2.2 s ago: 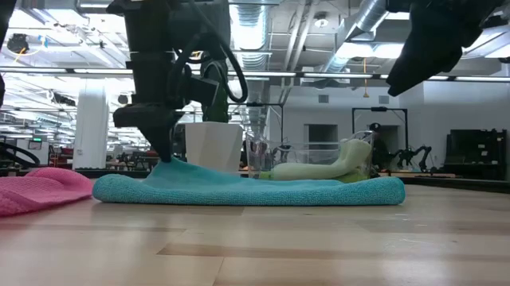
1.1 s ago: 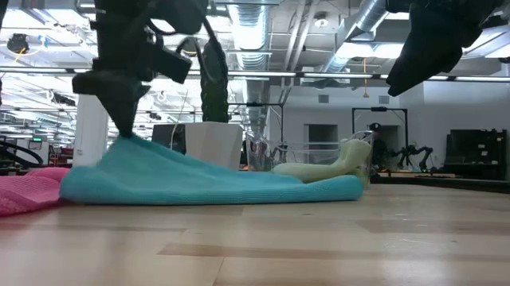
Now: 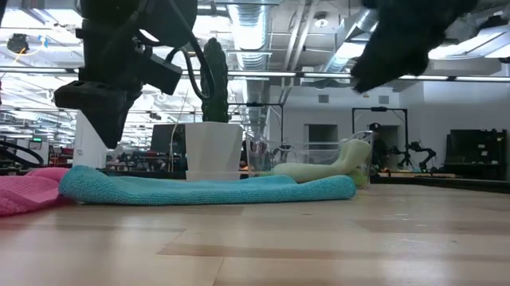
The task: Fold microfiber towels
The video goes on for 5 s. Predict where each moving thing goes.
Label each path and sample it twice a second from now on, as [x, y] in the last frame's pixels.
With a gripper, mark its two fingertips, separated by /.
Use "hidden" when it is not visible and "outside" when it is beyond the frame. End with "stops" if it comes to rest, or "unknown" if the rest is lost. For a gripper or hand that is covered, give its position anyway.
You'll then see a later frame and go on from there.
teal microfiber towel: [203, 190] [203, 190] [205, 190] [208, 191] [205, 191] [199, 191] [200, 192] [202, 192] [206, 192] [279, 194] [296, 195]
robot's left gripper: [114, 140]/[110, 147] [160, 133]/[162, 142] [172, 153]/[174, 154] [163, 169]/[163, 169] [127, 202]/[127, 202] [123, 164]/[123, 164] [71, 202]/[71, 202] [71, 207]/[71, 207] [89, 201]/[89, 201] [136, 198]/[136, 198] [178, 152]/[178, 152]
robot's right gripper: [353, 78]/[357, 92] [329, 166]/[332, 160] [343, 198]/[344, 196] [325, 126]/[326, 125] [327, 203]/[327, 202] [326, 206]/[327, 204] [327, 206]/[328, 205] [321, 131]/[322, 130] [350, 207]/[351, 207] [431, 211]/[431, 211] [445, 119]/[442, 122]

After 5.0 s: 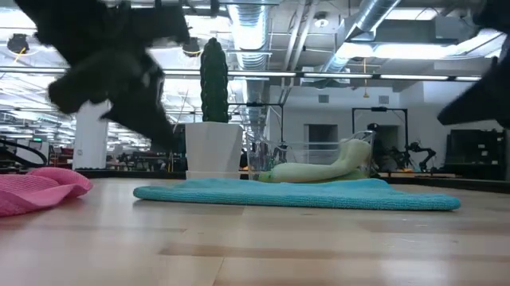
teal microfiber towel: [296, 195] [296, 195] [296, 195] [296, 195] [296, 193] [288, 188] [286, 179] [281, 179] [267, 185] [267, 183] [271, 180]
robot's left gripper: [178, 152]/[178, 152] [264, 92]/[264, 92] [343, 149]/[343, 149] [325, 193]/[325, 193] [317, 207]/[317, 207] [316, 208]/[316, 208] [291, 177]/[291, 177] [235, 183]/[235, 183] [216, 193]/[216, 193] [226, 154]/[226, 154] [257, 117]/[257, 117]
robot's right gripper: [445, 119]/[442, 122] [435, 178]/[412, 172] [457, 223]/[435, 212] [456, 224]/[440, 215] [432, 212]/[431, 211] [337, 138]/[336, 137] [294, 123]/[294, 123] [274, 124]/[274, 124] [241, 170]/[241, 170] [239, 152]/[239, 149] [376, 154]/[351, 152]

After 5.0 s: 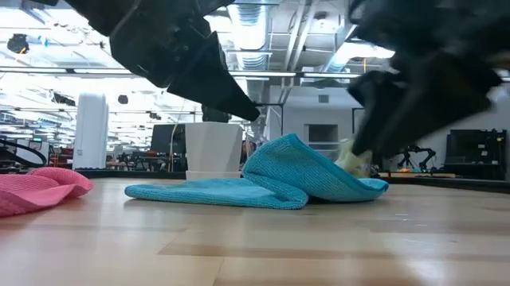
teal microfiber towel: [271, 180] [271, 181] [270, 181] [265, 179] [255, 176] [245, 180] [237, 183] [233, 182] [226, 191] stops
robot's left gripper: [257, 117]/[257, 117] [255, 124]/[255, 124] [250, 129]/[250, 129] [248, 131]/[248, 131] [243, 136]/[243, 136] [221, 123]/[221, 123] [227, 118]/[227, 118] [224, 121]/[224, 121] [210, 133]/[210, 133] [191, 168]/[191, 168] [187, 181]/[187, 181]
robot's right gripper: [376, 154]/[351, 152] [390, 203]/[370, 187] [368, 204]/[362, 197] [344, 173]/[343, 172] [306, 149]/[305, 149] [283, 154]/[282, 153] [261, 148]/[261, 147] [249, 147]/[247, 142] [275, 149]/[267, 141] [259, 155]/[250, 152] [226, 133]/[214, 131]

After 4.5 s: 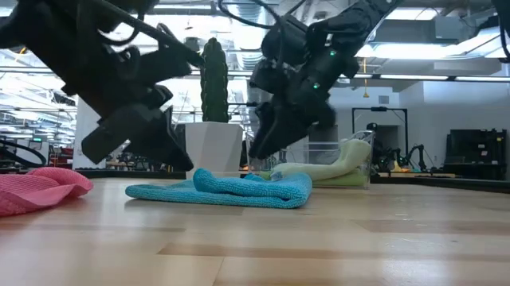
teal microfiber towel: [226, 191] [226, 191] [226, 191] [227, 191] [228, 191] [242, 192] [259, 193] [280, 193] [289, 190] [288, 188] [275, 182]
robot's left gripper: [191, 168]/[191, 168] [187, 181]/[187, 181] [186, 183]/[186, 183] [187, 183]/[187, 183] [187, 184]/[187, 184] [187, 184]/[187, 184] [231, 115]/[231, 115] [217, 204]/[217, 204] [209, 211]/[209, 211] [194, 217]/[194, 217] [170, 222]/[170, 222]
robot's right gripper: [259, 155]/[250, 152] [226, 133]/[214, 131] [212, 150]/[200, 147] [202, 178]/[191, 172] [207, 184]/[204, 182] [250, 185]/[248, 185] [276, 188]/[274, 187] [301, 198]/[299, 198] [326, 185]/[325, 184] [350, 198]/[349, 197] [332, 149]/[330, 149]

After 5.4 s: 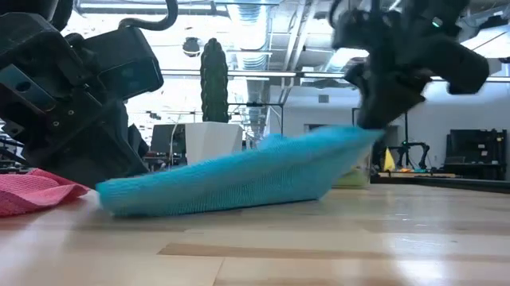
teal microfiber towel: [243, 175] [271, 188] [278, 196] [283, 201] [311, 198] [323, 204] stops
robot's left gripper: [146, 233]/[146, 233] [150, 229]/[150, 229] [154, 227]/[154, 227] [195, 131]/[195, 131] [234, 144]/[234, 144] [261, 225]/[261, 225] [247, 224]/[247, 224] [246, 226]/[246, 226] [251, 223]/[251, 223] stops
robot's right gripper: [358, 142]/[357, 141] [428, 181]/[424, 180] [492, 124]/[469, 128] [436, 137]/[420, 138] [481, 149]/[473, 150] [504, 164]/[495, 165] [502, 101]/[481, 108] outside [399, 141]/[399, 141] [404, 141]/[405, 141] [403, 203]/[403, 203]

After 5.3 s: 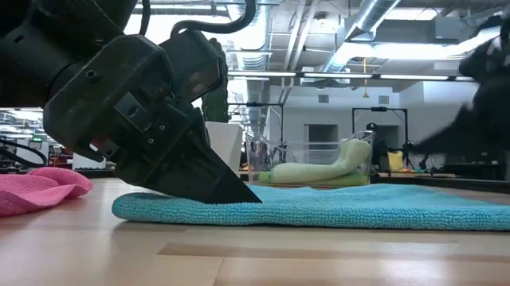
teal microfiber towel: [323, 207] [323, 207] [323, 207] [323, 207] [324, 208] [326, 208] [352, 193] [333, 117] [341, 105] [355, 111] hidden
robot's left gripper: [253, 221]/[253, 221] [228, 25]/[228, 25] [166, 118]/[136, 114] [169, 217]/[128, 242] [179, 154]/[147, 169] [162, 243]/[136, 271] [154, 228]/[153, 229] outside [209, 110]/[209, 110] outside outside
robot's right gripper: [410, 153]/[411, 153] outside/[476, 75] outside outside outside outside outside outside [466, 60]/[466, 60] outside outside

